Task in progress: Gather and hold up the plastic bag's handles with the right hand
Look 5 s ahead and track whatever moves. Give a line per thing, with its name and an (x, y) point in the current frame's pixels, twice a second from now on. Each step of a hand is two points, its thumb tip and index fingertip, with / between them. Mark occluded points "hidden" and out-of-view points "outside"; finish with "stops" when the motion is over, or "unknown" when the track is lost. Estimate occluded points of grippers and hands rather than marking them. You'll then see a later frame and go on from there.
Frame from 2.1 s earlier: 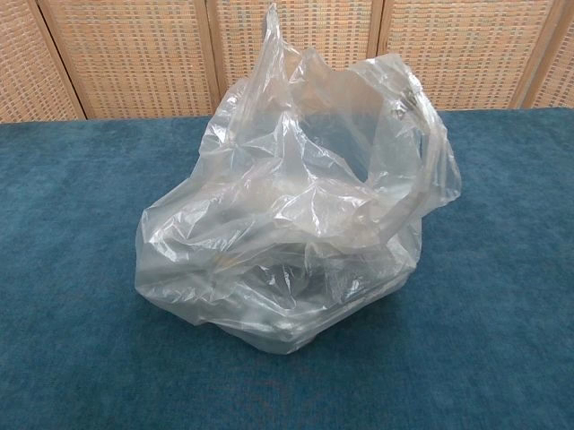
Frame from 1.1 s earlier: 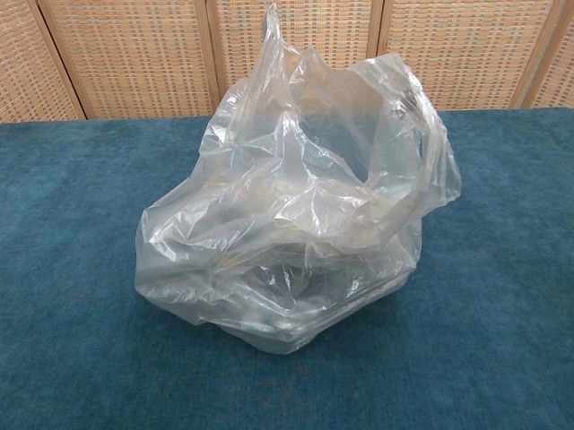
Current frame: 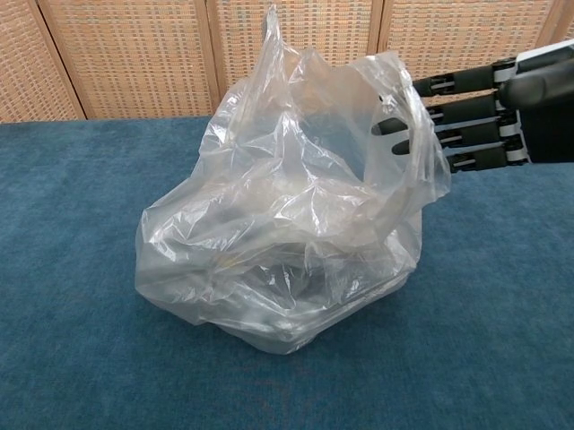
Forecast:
translucent plastic bag: (290, 211) (287, 211) (283, 214) (283, 212) (282, 207) (282, 202) stops
right robot hand: (502, 94)/(379, 98) (460, 25)/(341, 73) (382, 71)/(295, 115) (322, 7)/(255, 67) (311, 0)/(238, 9) (318, 0)/(248, 0) (327, 0)/(259, 0) (332, 0)/(267, 0) (350, 0)/(287, 0) (348, 0)/(287, 0) (342, 0)/(286, 0)
left robot hand: outside outside outside outside outside outside outside outside (28, 108)/(0, 31) (189, 53)/(184, 0) (259, 60)/(266, 0)

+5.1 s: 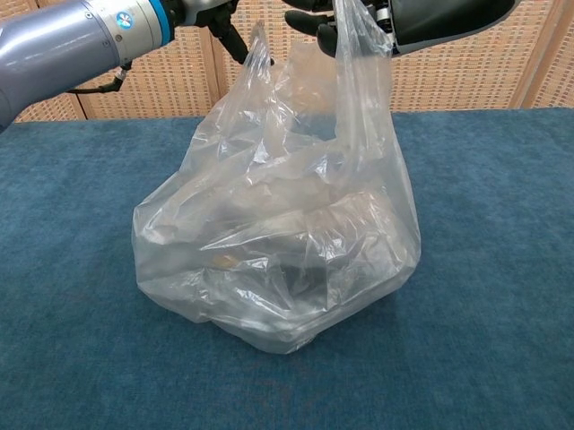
translucent plastic bag: (284, 201) (284, 199) (284, 193) (278, 187) (269, 184) (273, 182) (277, 180) (269, 176) stops
right robot hand: (341, 0)/(285, 0) (347, 0)/(291, 0) (348, 0)/(291, 0) (337, 0)/(278, 0) (325, 0)/(263, 0) (323, 0)/(259, 0) (322, 0)/(258, 0) (311, 0)/(251, 0) (293, 0)/(235, 0) (276, 0)/(218, 0) (267, 0)/(207, 0)
left robot hand: (273, 62)/(283, 0) (300, 57)/(313, 0) (312, 39)/(318, 0) outside outside outside outside outside outside outside outside

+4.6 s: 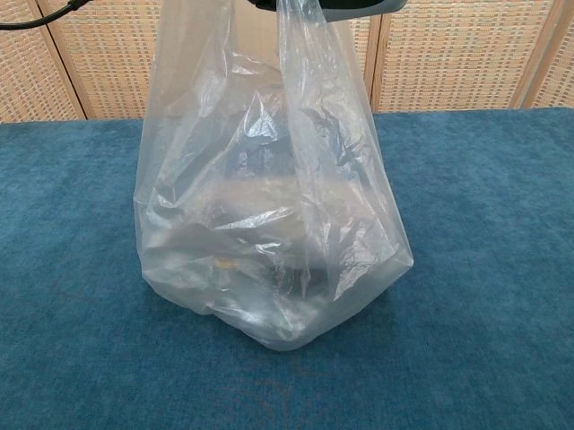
translucent plastic bag: (268, 176) (270, 176) (272, 176) (273, 177) (274, 178) (275, 180) (275, 181) (276, 183) (278, 184) (281, 185) (283, 186)
right robot hand: (274, 0)/(215, 0) (266, 0)/(206, 0) (267, 0)/(208, 0) (265, 0)/(207, 0) (258, 0)/(202, 0) (256, 0)/(202, 0) (258, 0)/(206, 0) (264, 0)/(216, 0) (271, 0)/(232, 0) (279, 0)/(246, 0) (288, 0)/(258, 0)

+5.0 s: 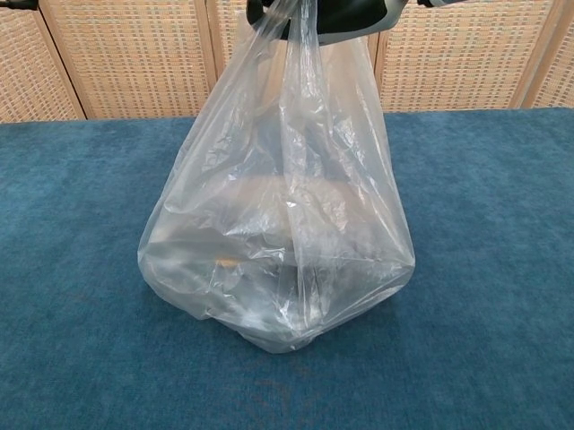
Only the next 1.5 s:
right robot hand: (289, 0)/(258, 0) (307, 0)/(281, 0) (325, 0)/(303, 0) outside

